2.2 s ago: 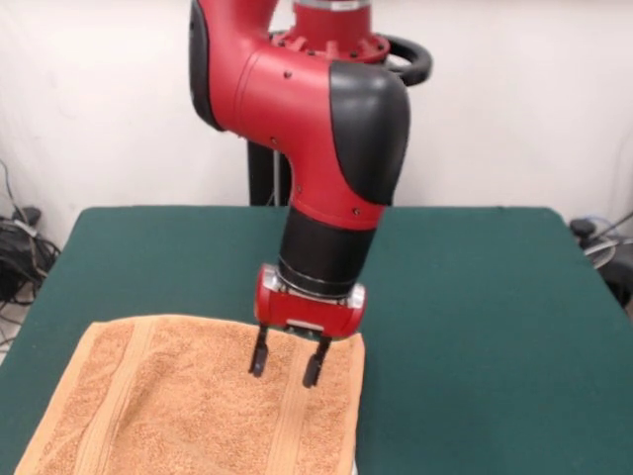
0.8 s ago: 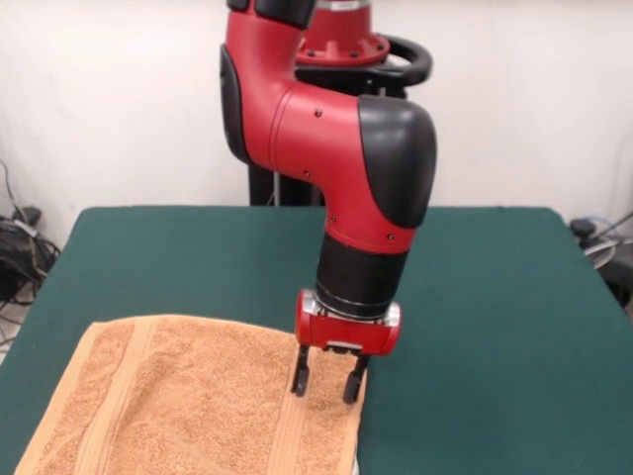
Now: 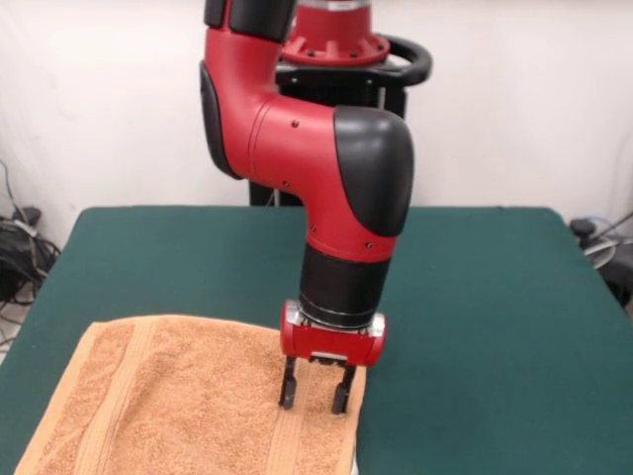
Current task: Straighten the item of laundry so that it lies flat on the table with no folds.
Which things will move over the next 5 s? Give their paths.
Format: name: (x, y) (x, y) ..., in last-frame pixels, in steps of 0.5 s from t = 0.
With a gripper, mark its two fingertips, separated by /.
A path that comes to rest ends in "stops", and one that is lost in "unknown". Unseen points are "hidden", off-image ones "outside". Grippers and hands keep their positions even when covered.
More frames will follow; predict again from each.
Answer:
gripper: (338, 410)/(302, 406) (338, 410)/(302, 407) (348, 408)/(312, 405) (402, 394)/(367, 391) (414, 382)/(378, 378) (413, 382)/(377, 378) (403, 383)/(367, 378) (304, 384)/(269, 377) (286, 385)/(252, 379) (311, 398)/(277, 392) (311, 398)/(277, 392)

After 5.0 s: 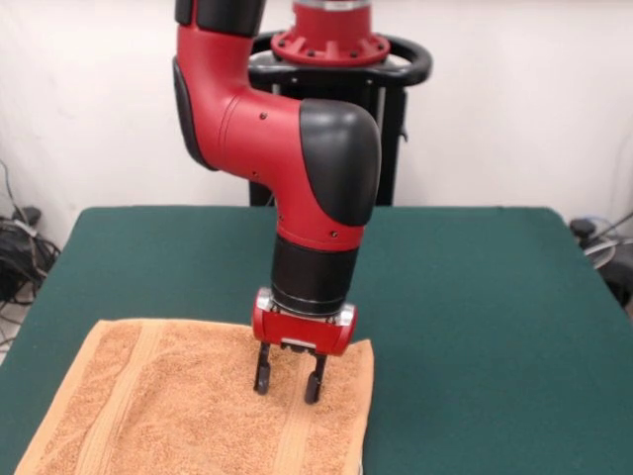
orange towel: (209, 406) (209, 406) (210, 406) (234, 407) (245, 407) stops
gripper: (311, 398)/(277, 392) (311, 399)/(276, 393) (312, 399)/(277, 393) (334, 403)/(299, 396) (418, 407)/(382, 399) (438, 395)/(401, 386) (407, 376)/(368, 366) (363, 323)/(321, 311) (353, 315)/(310, 303) (331, 315)/(289, 302) (317, 313)/(276, 300)

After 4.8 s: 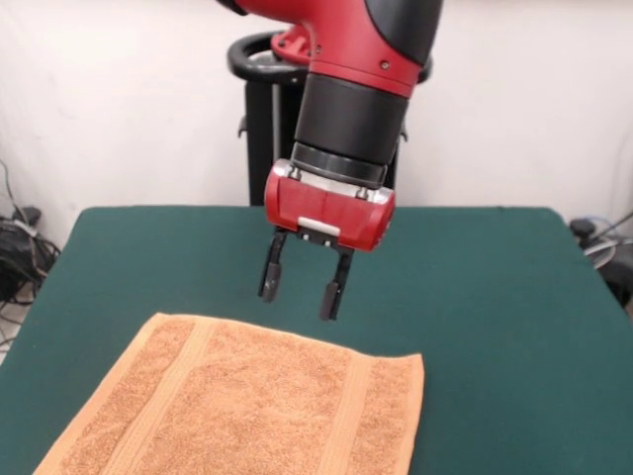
gripper: (324, 314)/(282, 301) (290, 313)/(249, 301) (251, 320)/(212, 309) (250, 327)/(213, 317) (264, 332)/(227, 323) (263, 331)/(225, 322) (262, 279)/(221, 269) (252, 245)/(209, 236) (241, 271)/(201, 263) (260, 292)/(222, 286) (290, 295)/(251, 289)

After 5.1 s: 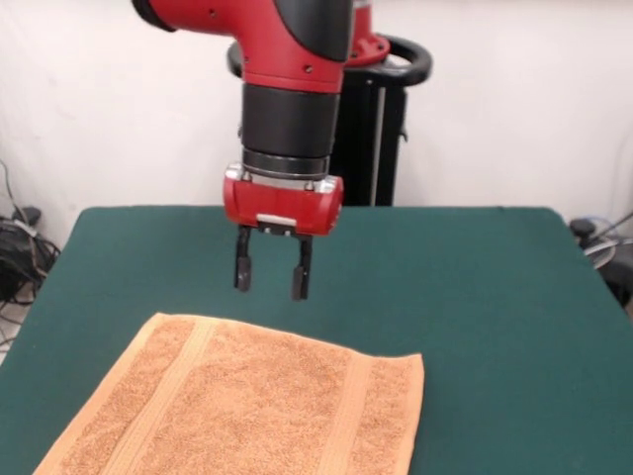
gripper: (298, 295)/(259, 289) (311, 289)/(270, 284) (254, 303)/(215, 296) (243, 329)/(208, 322) (279, 333)/(243, 328) (301, 330)/(264, 326) (255, 353)/(220, 347) (263, 366)/(230, 361) (268, 372)/(235, 367) (269, 376)/(236, 370) (275, 380)/(241, 375)

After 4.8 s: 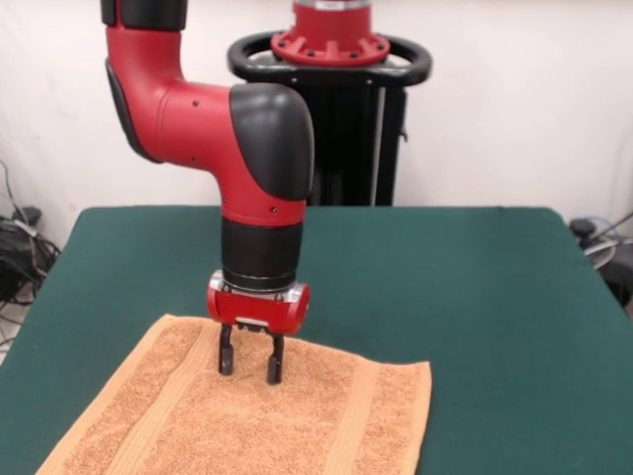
gripper: (275, 378)/(241, 373) (274, 381)/(241, 376) (274, 381)/(241, 375) (270, 376)/(237, 371) (247, 323)/(215, 318) (233, 289)/(203, 285) (229, 302)/(198, 297) (218, 328)/(188, 323) (217, 332)/(187, 327) (217, 334)/(185, 331) (217, 335)/(185, 334)

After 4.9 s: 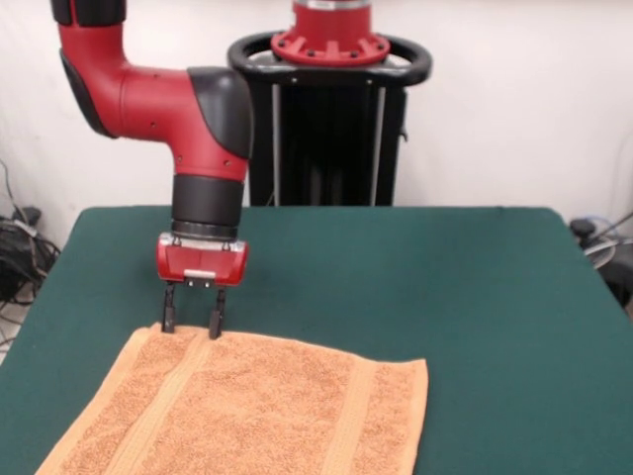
gripper: (217, 335)/(185, 333) (217, 335)/(185, 334) (217, 334)/(185, 333) (217, 334)/(185, 333) (211, 288)/(180, 285) (184, 252)/(150, 248) (187, 276)/(151, 272) (217, 322)/(181, 319) (229, 324)/(194, 321) (227, 313)/(189, 310) (229, 329)/(191, 326)

